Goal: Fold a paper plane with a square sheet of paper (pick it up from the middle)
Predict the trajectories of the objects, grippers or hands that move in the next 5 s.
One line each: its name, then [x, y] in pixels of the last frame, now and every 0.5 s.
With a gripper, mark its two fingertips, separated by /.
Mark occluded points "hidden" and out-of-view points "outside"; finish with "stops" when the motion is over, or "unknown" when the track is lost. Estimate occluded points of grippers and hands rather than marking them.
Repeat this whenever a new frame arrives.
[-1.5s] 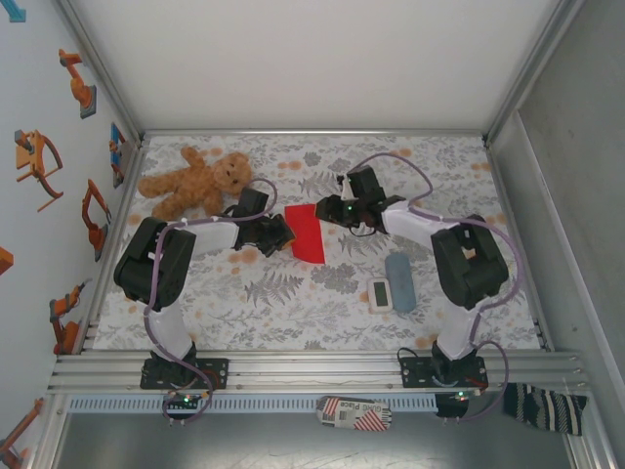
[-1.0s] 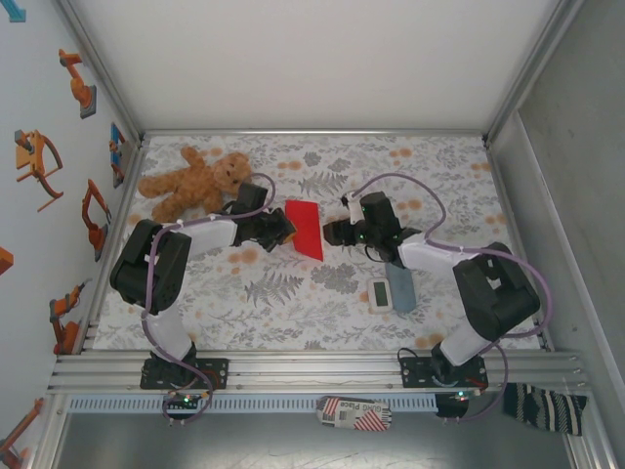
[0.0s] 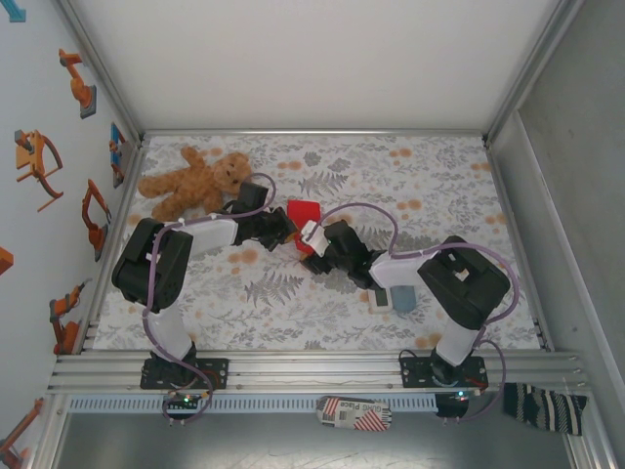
red paper sheet: [305, 229] [304, 228] [304, 227] [303, 233] [303, 240] stops
robot's left gripper: [297, 233]/[298, 233] [297, 234]/[298, 233] [296, 235]/[299, 232] [275, 222]/[282, 215] [293, 223]/[297, 219] [294, 229]/[297, 227] stops
robot's right gripper: [303, 255]/[317, 237] [301, 248]/[307, 240] [300, 247]/[300, 247] [300, 256]/[300, 256] [299, 257]/[299, 257] [295, 253]/[295, 253] [304, 254]/[304, 254] [310, 251]/[310, 251] stops

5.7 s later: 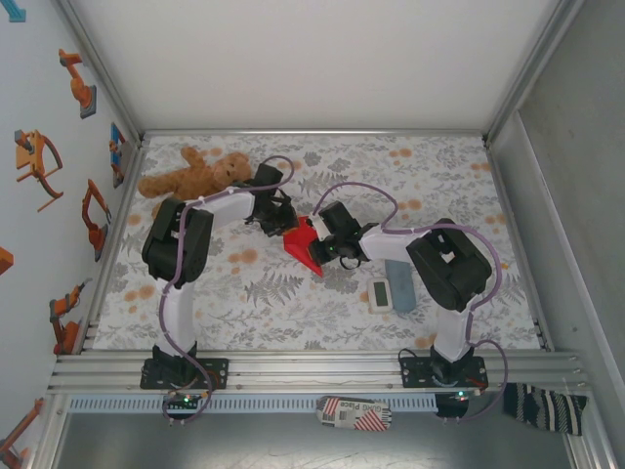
robot's left gripper: [294, 229]/[297, 227] [286, 222]/[293, 217] [299, 239]/[302, 237] [301, 245]/[304, 243] [298, 249]/[301, 247] [295, 252]/[298, 250] stops
robot's right gripper: [311, 251]/[312, 251] [311, 252]/[311, 251] [311, 251]/[311, 251] [311, 251]/[311, 251] [310, 251]/[310, 251] [310, 251]/[310, 251] [310, 251]/[310, 251] [310, 250]/[310, 250] [316, 237]/[323, 235] [307, 255]/[308, 255] [302, 261]/[302, 261]

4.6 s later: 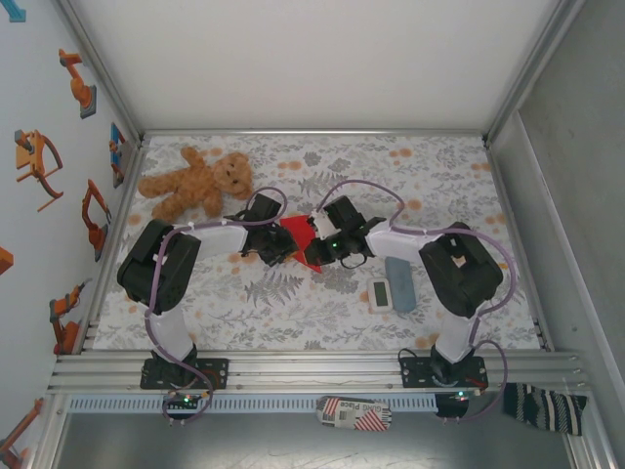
robot's right gripper: [305, 259]/[305, 259] [303, 262]/[303, 262] [304, 265]/[304, 264] [304, 265]/[304, 265] [304, 265]/[305, 265] [305, 265]/[305, 265] [310, 268]/[310, 268] [314, 269]/[314, 269] [324, 274]/[324, 274] [312, 259]/[312, 259] [310, 263]/[310, 263]

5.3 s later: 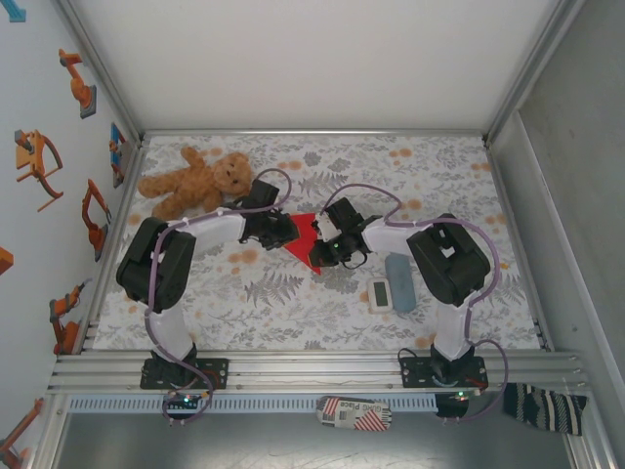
robot's left gripper: [295, 239]/[298, 238] [302, 251]/[304, 250] [280, 242]/[283, 241] [293, 232]/[296, 231] [297, 249]/[299, 248] [299, 247]/[300, 247] [298, 247]/[300, 246] [299, 247]/[300, 246] [299, 247]/[300, 246] [287, 242]/[290, 240] [267, 237]/[275, 232]
robot's right gripper: [310, 263]/[311, 263] [311, 264]/[311, 264] [310, 262]/[310, 262] [311, 263]/[312, 263] [312, 262]/[312, 262] [305, 257]/[305, 257] [319, 266]/[319, 266] [325, 267]/[325, 267] [317, 262]/[317, 262] [317, 262]/[317, 262] [315, 250]/[315, 250]

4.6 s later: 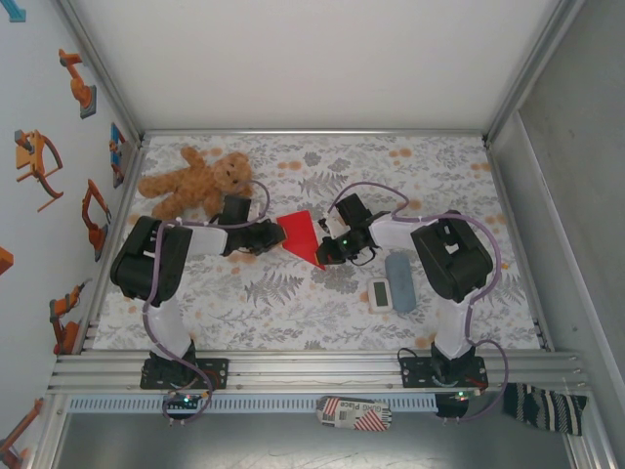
robot's left gripper: [283, 240]/[286, 238] [268, 238]/[276, 232] [279, 246]/[288, 238] [283, 247]/[290, 241] [297, 241]/[299, 239] [296, 245]/[298, 243] [290, 241]/[295, 237] [281, 251]/[289, 244] [286, 246]/[291, 241] [285, 247]/[290, 242] [290, 244]/[295, 239]
robot's right gripper: [317, 262]/[317, 262] [312, 243]/[313, 243] [309, 242]/[312, 242] [314, 239]/[317, 239] [310, 240]/[312, 240] [305, 245]/[306, 246] stops

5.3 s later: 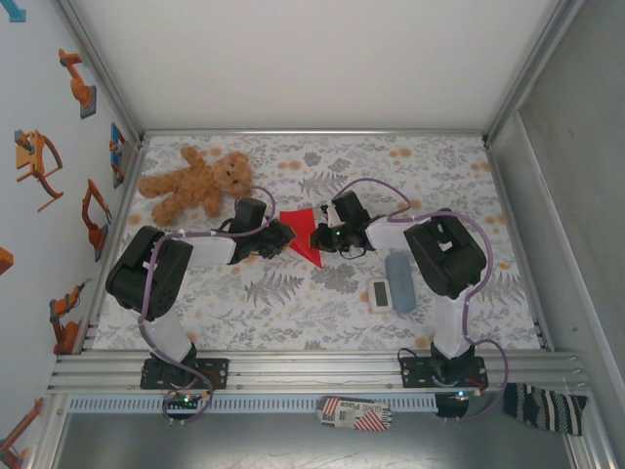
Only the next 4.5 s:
red paper sheet: [301, 234] [296, 229] [292, 224] [291, 223] [290, 224] [289, 224] [287, 226] stops
robot's left gripper: [293, 240]/[296, 237] [294, 238]/[295, 237] [288, 225]/[289, 224] [287, 222]/[289, 221] [286, 224]/[287, 223] [286, 224]/[287, 222] [281, 227]/[287, 221] [257, 234]/[263, 227] [275, 234]/[279, 229] [277, 238]/[280, 233]
robot's right gripper: [310, 244]/[310, 244] [314, 233]/[319, 234] [321, 230]/[330, 227] [303, 243]/[311, 237] [297, 248]/[304, 241] stops

